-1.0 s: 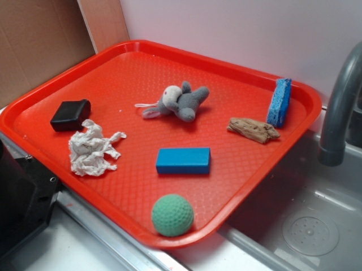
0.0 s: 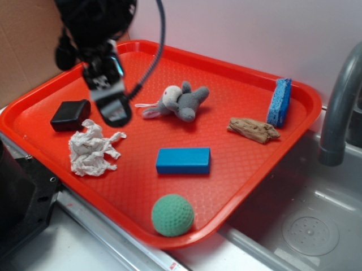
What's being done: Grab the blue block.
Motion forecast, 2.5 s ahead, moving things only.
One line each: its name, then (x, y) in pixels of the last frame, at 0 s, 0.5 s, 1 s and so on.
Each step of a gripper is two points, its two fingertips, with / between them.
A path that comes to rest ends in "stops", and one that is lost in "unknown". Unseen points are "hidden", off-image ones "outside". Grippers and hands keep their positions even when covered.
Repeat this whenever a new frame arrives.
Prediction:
blue rectangular block: (183, 161) (184, 159) (184, 151) (163, 128) (92, 22) (67, 1)
robot's right gripper: (118, 80)/(123, 109) (174, 127)/(174, 160) (187, 151)/(187, 181) (170, 137)/(174, 154) (84, 29)/(99, 36) outside

